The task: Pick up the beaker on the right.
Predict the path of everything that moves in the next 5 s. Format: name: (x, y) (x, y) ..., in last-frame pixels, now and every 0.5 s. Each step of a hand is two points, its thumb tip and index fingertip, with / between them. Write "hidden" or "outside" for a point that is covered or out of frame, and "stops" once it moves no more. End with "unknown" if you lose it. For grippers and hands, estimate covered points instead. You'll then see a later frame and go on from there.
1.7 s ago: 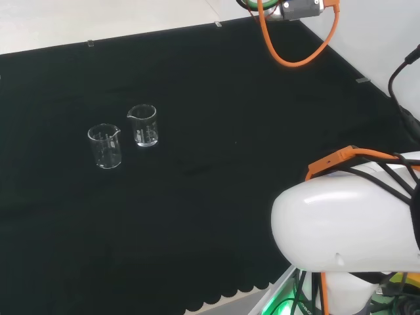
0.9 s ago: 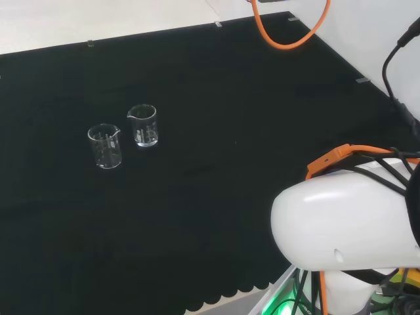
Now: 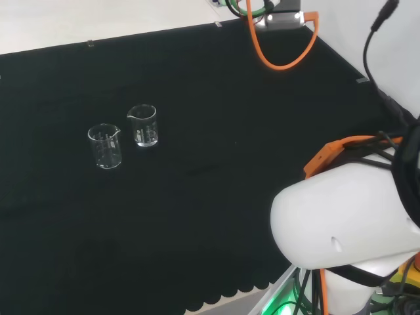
black and white robot hand: outside (196, 31)/(207, 3) (189, 42)/(199, 13) (179, 58)/(186, 27) (177, 75)/(178, 41) (175, 89)/(173, 56) (173, 96)/(169, 65) (170, 103)/(166, 73) (165, 108)/(160, 79) (160, 114)/(153, 85) (155, 119)/(149, 91)

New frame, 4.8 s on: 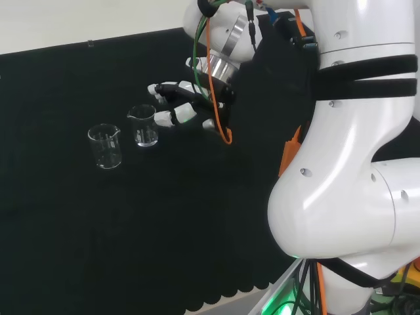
black and white robot hand: (157, 118)/(150, 90) (153, 121)/(147, 92) (149, 123)/(144, 95) (146, 125)/(141, 97) (144, 126)/(140, 98) (142, 128)/(138, 100) (140, 130)/(136, 102) (138, 131)/(134, 104) (138, 130)/(134, 105) stops

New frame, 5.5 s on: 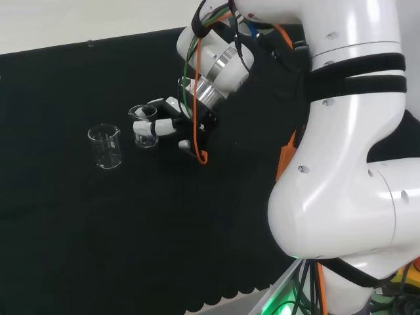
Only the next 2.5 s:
clear glass beaker: (144, 126) (143, 121) (144, 116) (150, 111) (155, 109) (156, 105)
black and white robot hand: (136, 127)/(138, 113) (134, 123)/(137, 107) (135, 120)/(138, 101) (141, 117)/(143, 97) (146, 116)/(147, 95) (147, 113)/(148, 92)

